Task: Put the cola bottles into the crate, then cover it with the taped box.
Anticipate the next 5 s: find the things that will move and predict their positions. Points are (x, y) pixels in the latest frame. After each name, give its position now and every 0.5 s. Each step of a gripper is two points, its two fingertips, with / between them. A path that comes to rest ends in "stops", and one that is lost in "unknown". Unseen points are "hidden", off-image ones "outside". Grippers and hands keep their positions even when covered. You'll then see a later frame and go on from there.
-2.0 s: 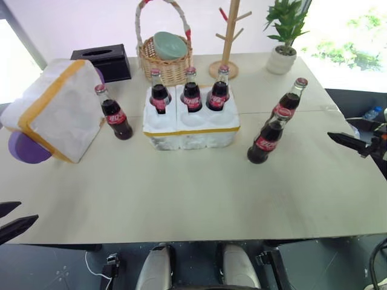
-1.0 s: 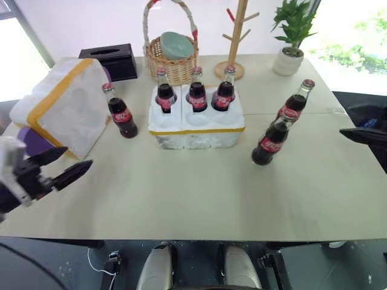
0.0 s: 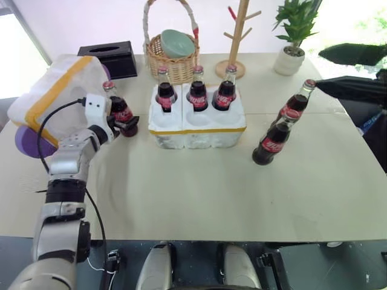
glass cola bottle: (122, 111) (125, 91) (129, 67) (154, 82) (163, 97) (171, 109) (171, 109) (171, 109) (169, 110) (162, 110) (165, 109)
glass cola bottle: (274, 140) (277, 140) (281, 141) (281, 141) (281, 141) (281, 141) (279, 140) (279, 140) (277, 121) (256, 63) (218, 97)
left gripper: (114, 115)/(140, 118) (123, 95)/(147, 101) (134, 74)/(157, 83) (149, 82)/(170, 93) (148, 86)/(166, 100) (135, 88)/(148, 106) (174, 140)/(181, 166) (178, 133)/(188, 158) (180, 132)/(190, 157) (173, 130)/(186, 154) (172, 127)/(185, 151)
right gripper: (314, 83)/(318, 54) (306, 86)/(313, 59) (301, 89)/(310, 65) (314, 94)/(325, 71) (330, 100)/(343, 80) (352, 121)/(369, 105) (286, 152)/(310, 143) (270, 149)/(293, 141) (257, 128)/(280, 123) (230, 76)/(254, 67) (199, 103)/(223, 92)

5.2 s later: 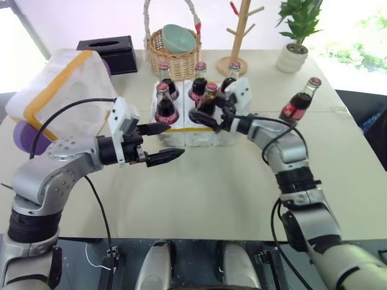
glass cola bottle: (166, 109) (168, 108) (165, 109) (163, 109) (164, 108) (162, 109) (159, 109) (157, 109) (158, 108) (159, 108) (161, 108)
glass cola bottle: (206, 109) (206, 109) (200, 109) (198, 108) (199, 108) (197, 108) (194, 108) (193, 107) (194, 106) stops
glass cola bottle: (296, 107) (298, 108) (295, 108) (291, 104) (259, 89) (232, 102) (224, 107) (222, 106) (225, 106) stops
white foam box with yellow tape: (61, 101) (65, 101) (61, 103) (58, 103) (60, 102) (58, 104) (55, 105) (53, 105) (55, 103) (58, 79) (100, 25)
left gripper: (171, 126)/(185, 150) (173, 126)/(187, 149) (181, 126)/(194, 150) (186, 126)/(199, 150) (184, 126)/(197, 149) (179, 124)/(192, 147) (87, 135)/(107, 155) (4, 142)/(30, 157) (10, 134)/(30, 145) (29, 110)/(37, 121) (65, 61)/(70, 72)
right gripper: (189, 112)/(212, 100) (262, 111)/(285, 100) (278, 112)/(302, 108) (272, 107)/(296, 102) (238, 94)/(263, 88) (215, 108)/(238, 97) (245, 102)/(262, 81) (276, 90)/(288, 63) (276, 90)/(289, 62) (280, 91)/(292, 64) (283, 103)/(296, 78)

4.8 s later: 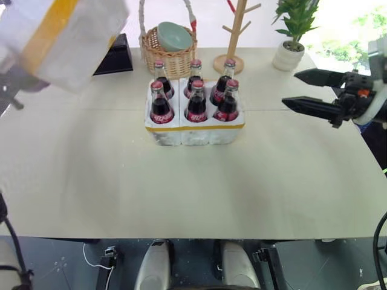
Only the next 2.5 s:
white foam box with yellow tape: (60, 33) (178, 9) (187, 46) (195, 83) stops
left gripper: (35, 71)/(42, 83) (124, 39)/(126, 48) (130, 62)/(132, 70) (137, 85)/(138, 92) (135, 83)/(136, 91) (130, 87)/(128, 105)
right gripper: (281, 100)/(293, 75) (286, 107)/(301, 85) (288, 107)/(304, 86) (291, 107)/(308, 87) (288, 106)/(305, 86) (286, 108)/(303, 89)

